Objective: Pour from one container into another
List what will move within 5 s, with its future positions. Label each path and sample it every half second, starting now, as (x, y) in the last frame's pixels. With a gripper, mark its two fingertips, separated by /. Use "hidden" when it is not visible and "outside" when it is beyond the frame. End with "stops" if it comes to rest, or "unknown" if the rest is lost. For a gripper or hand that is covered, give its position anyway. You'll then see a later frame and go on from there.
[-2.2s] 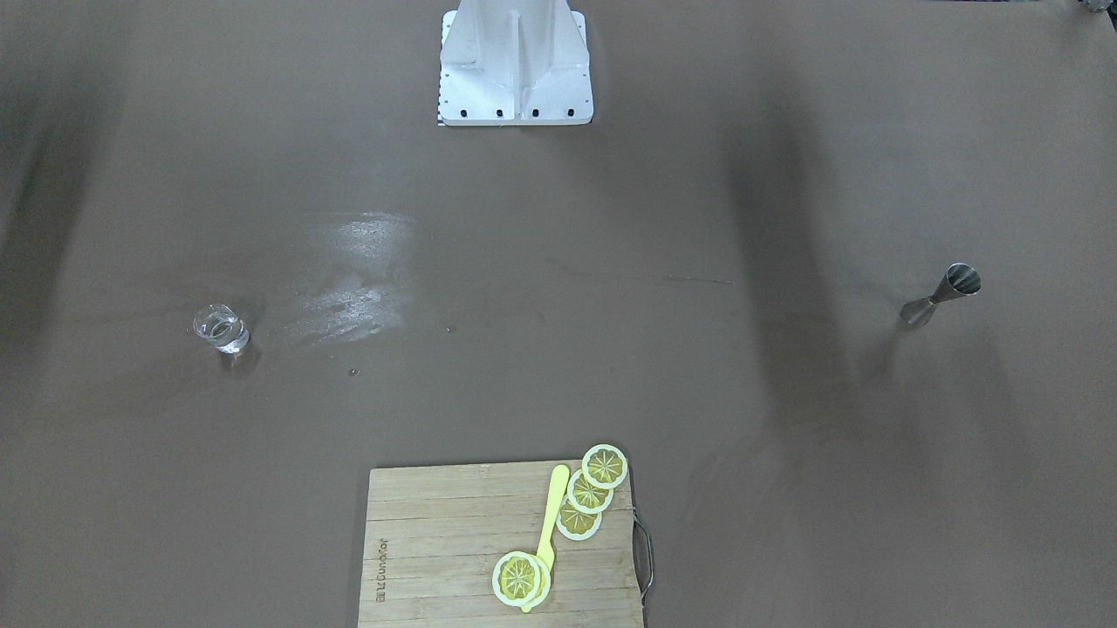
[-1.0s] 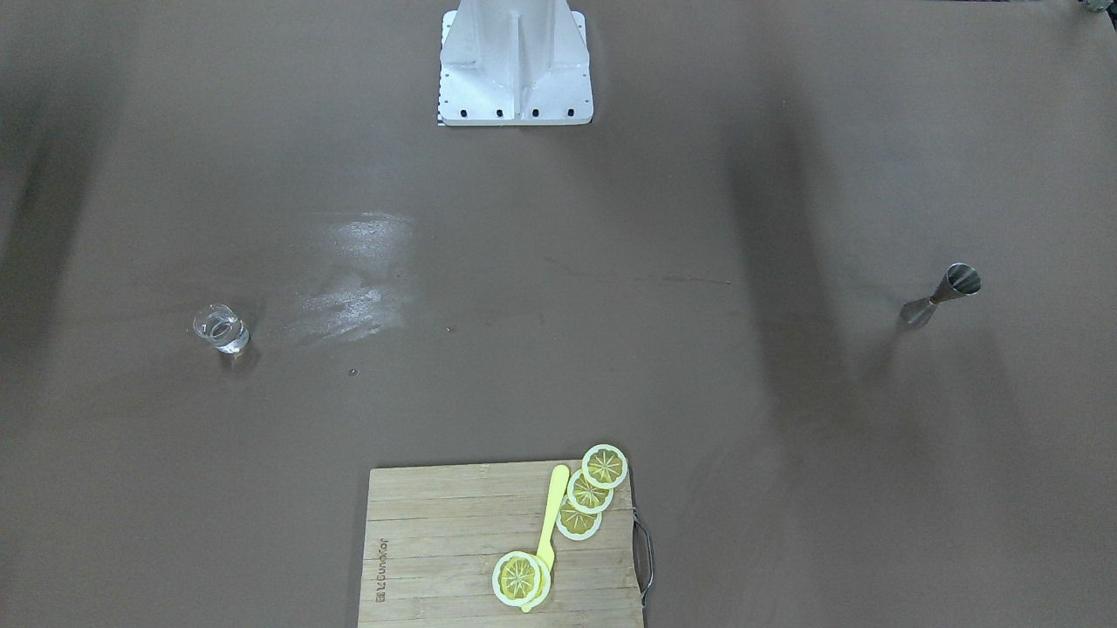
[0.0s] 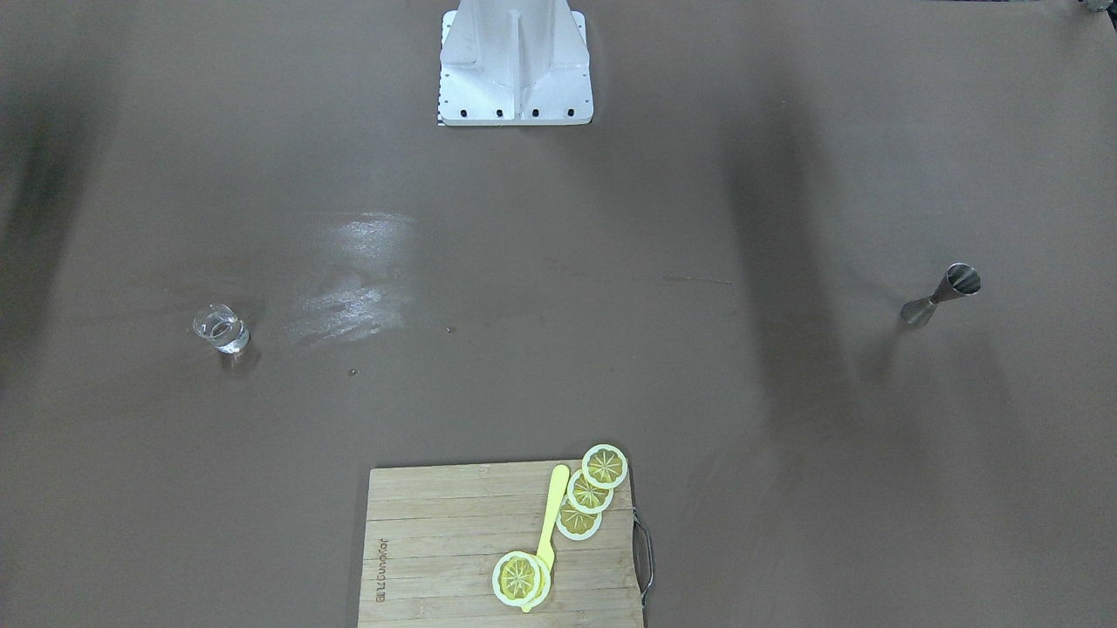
robot's left gripper: outside outside outside outside outside outside outside outside outside outside/(1104, 128) (1055, 146)/(1014, 164)
robot's right gripper: outside outside outside outside (2, 232)/outside (31, 223)/outside (73, 232)/(39, 291) (124, 271)/(95, 329) (168, 295)/(143, 351) (195, 303)/(172, 360) (210, 301)/(188, 357)

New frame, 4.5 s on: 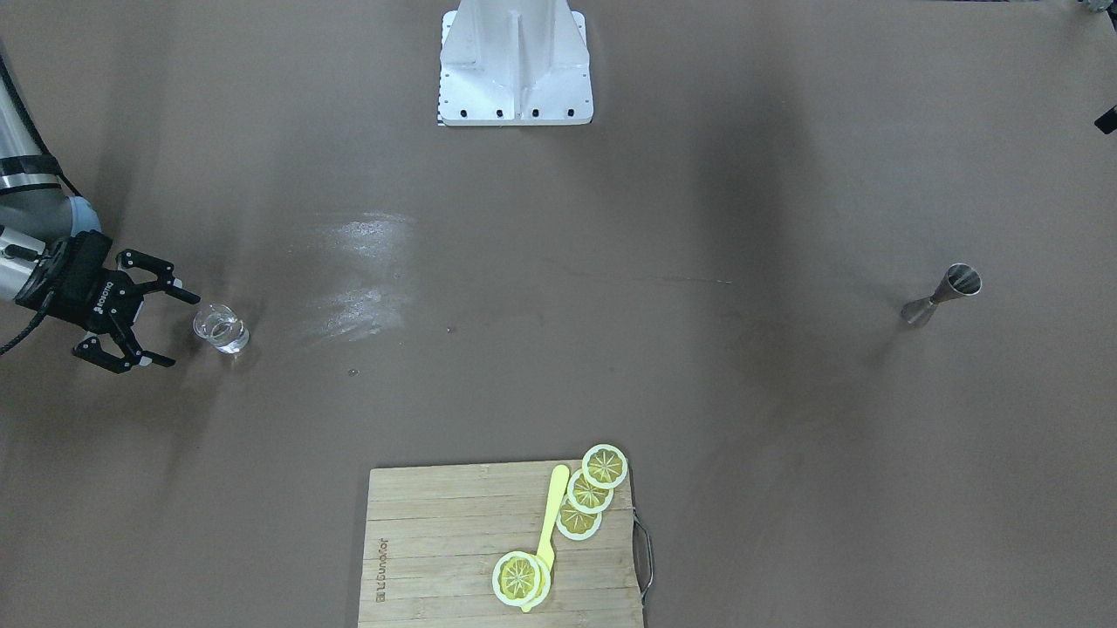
robot's left gripper: outside/(1098, 130) (1051, 148)/(1009, 166) (1012, 172)/(963, 181) (1019, 197)/(968, 207) (1013, 200)/(960, 205) (1007, 218)/(947, 219) (985, 231)/(925, 232) (999, 235)/(944, 237) (995, 249)/(942, 251) (965, 255)/(911, 257) (968, 264)/(914, 268)
robot's right gripper: (197, 303)/(173, 360) (210, 300)/(189, 357) (223, 302)/(203, 358) (230, 307)/(210, 363) (232, 314)/(216, 360) (233, 316)/(218, 359) (235, 317)/(220, 359) (237, 319)/(223, 359) (238, 324)/(227, 355) stops

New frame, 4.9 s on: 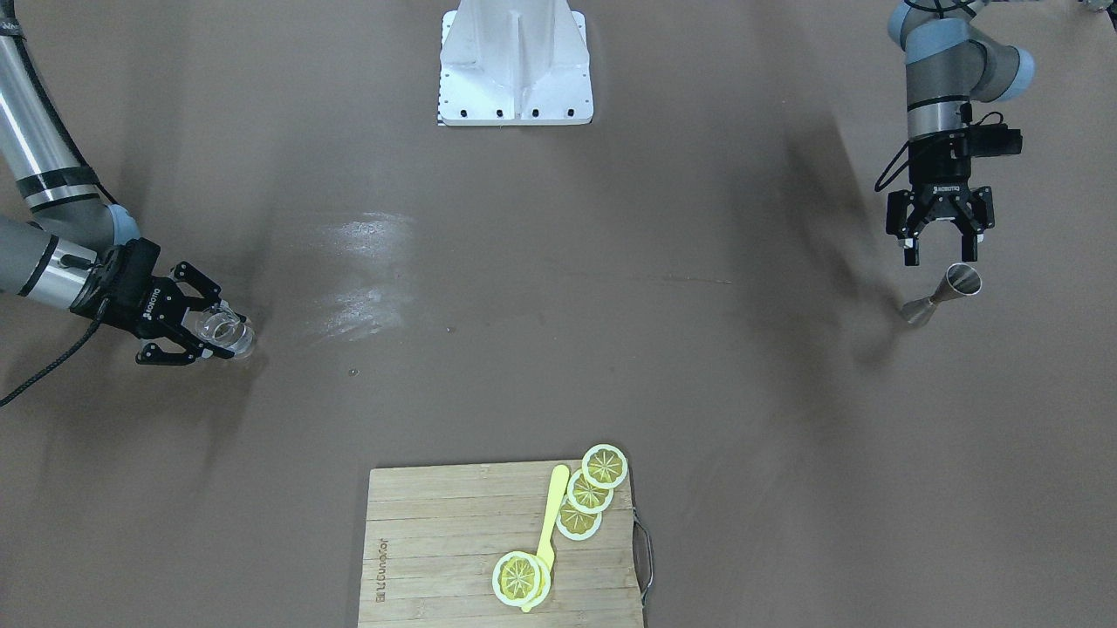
small clear glass cup: (225, 331) (237, 323) (245, 323) (243, 326) (234, 326) (238, 317) (252, 301) (266, 287) (287, 277) (303, 270) (311, 266)
steel double-cone jigger: (941, 295) (941, 295) (941, 295) (941, 295) (941, 295) (946, 295) (955, 296) (959, 300) (928, 328) (848, 337) (715, 326)
robot's left gripper: (967, 262)/(913, 266) (969, 279)/(915, 286) (960, 289)/(907, 295) (964, 290)/(913, 297) (959, 300)/(915, 306) (960, 309)/(922, 315) (957, 313)/(929, 318) (970, 320)/(957, 323) (951, 342)/(935, 343) (858, 384)/(839, 381) (715, 367)/(699, 359)
robot's right gripper: (242, 323)/(231, 353) (254, 314)/(243, 345) (271, 316)/(259, 348) (262, 319)/(249, 353) (251, 320)/(237, 353) (259, 310)/(246, 344) (267, 298)/(254, 333) (294, 279)/(282, 315) (316, 271)/(303, 306) (327, 270)/(315, 304) (334, 266)/(322, 300)

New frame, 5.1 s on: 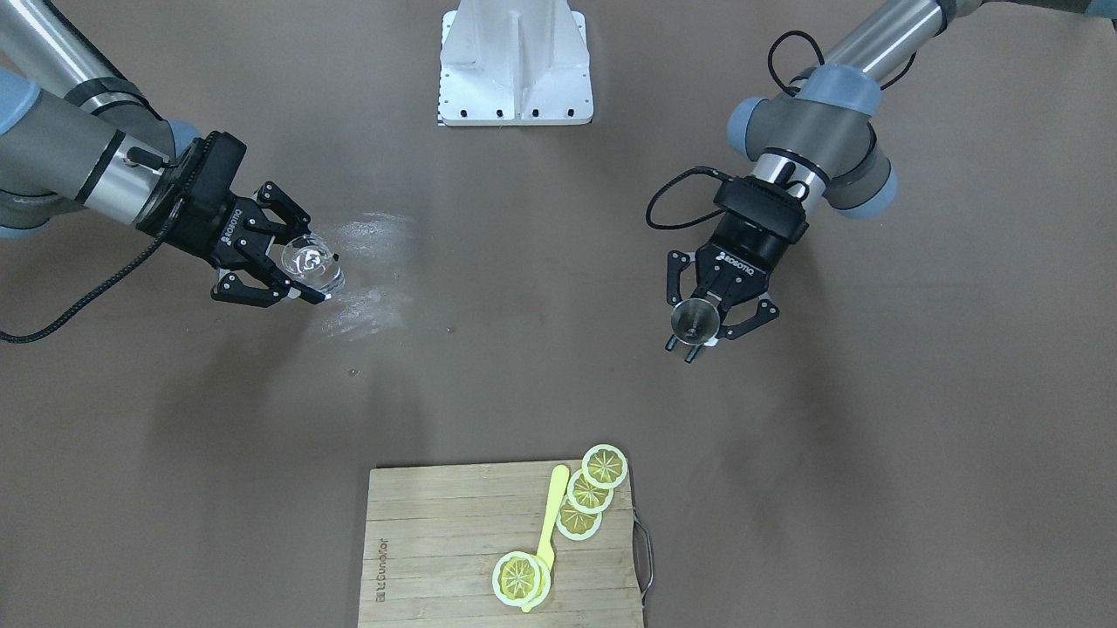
small clear glass cup: (312, 265) (305, 270) (305, 272) (306, 273) (306, 273) (301, 270) (289, 266) (302, 234) (329, 189) (344, 174) (357, 173)
steel double-cone jigger: (693, 324) (614, 297) (570, 284) (530, 273) (492, 258) (465, 222) (451, 202) (449, 199) (451, 205) stops
robot's left gripper: (690, 361)/(675, 352) (605, 327)/(594, 315) (575, 305)/(565, 293) (545, 287)/(535, 276) (487, 290)/(478, 278) (454, 247)/(447, 235) (439, 221)/(434, 209) (438, 224)/(433, 213) (441, 230)/(435, 219) stops
robot's right gripper: (334, 265)/(323, 299) (327, 268)/(315, 301) (317, 274)/(304, 306) (316, 274)/(303, 307) (330, 271)/(318, 304) (322, 269)/(309, 302) (305, 271)/(290, 304) (329, 239)/(315, 269) (349, 189)/(336, 218) (352, 177)/(340, 206) (368, 178)/(357, 207)

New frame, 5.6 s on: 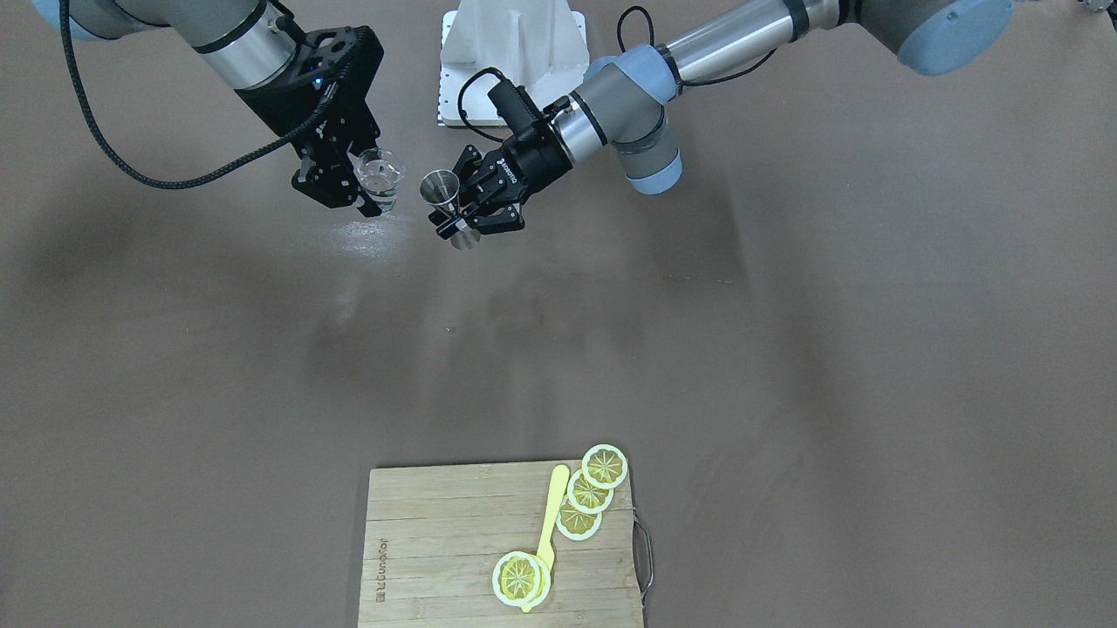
small clear glass cup: (379, 180) (383, 181) (387, 183) (390, 180) (392, 173) (395, 168) (397, 175) (400, 182) (400, 185) (396, 180) (394, 163)

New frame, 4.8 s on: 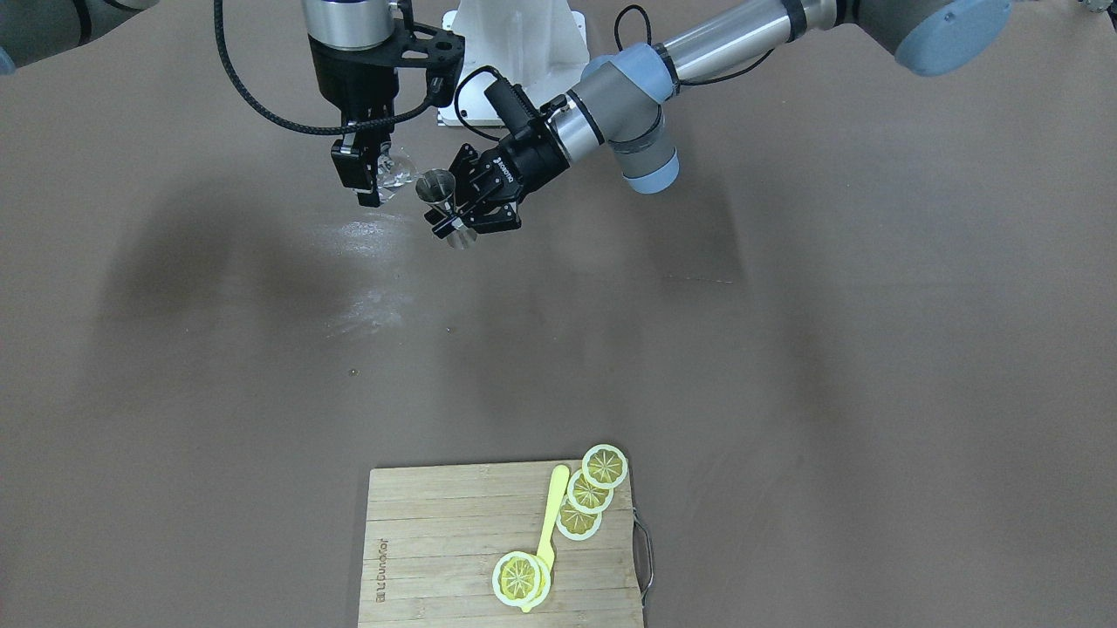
small clear glass cup: (393, 176) (396, 142) (397, 112) (365, 134) (328, 163) (267, 227) (189, 270) (121, 267) (92, 261) (86, 266) (80, 270)
steel double-cone jigger: (447, 208) (447, 208) (449, 209) (484, 211) (526, 218) (611, 249) (722, 287) (794, 313) (836, 328) (873, 341) (906, 352)
robot's left gripper: (436, 232)/(430, 221) (437, 233)/(431, 222) (439, 235)/(433, 224) (445, 235)/(439, 224) (514, 245)/(505, 234) (599, 281)/(588, 271) (717, 326)/(702, 317) (795, 347)/(778, 340) (827, 377)/(809, 369) (892, 403)/(873, 397) (906, 383)/(890, 381)
robot's right gripper: (381, 181)/(372, 207) (383, 156)/(373, 184) (396, 121)/(386, 150) (378, 137)/(368, 166) (337, 172)/(325, 203) (285, 232)/(271, 265) (214, 274)/(199, 309) (144, 266)/(129, 300) (114, 248)/(97, 281) (96, 253)/(74, 284) (112, 267)/(90, 296)

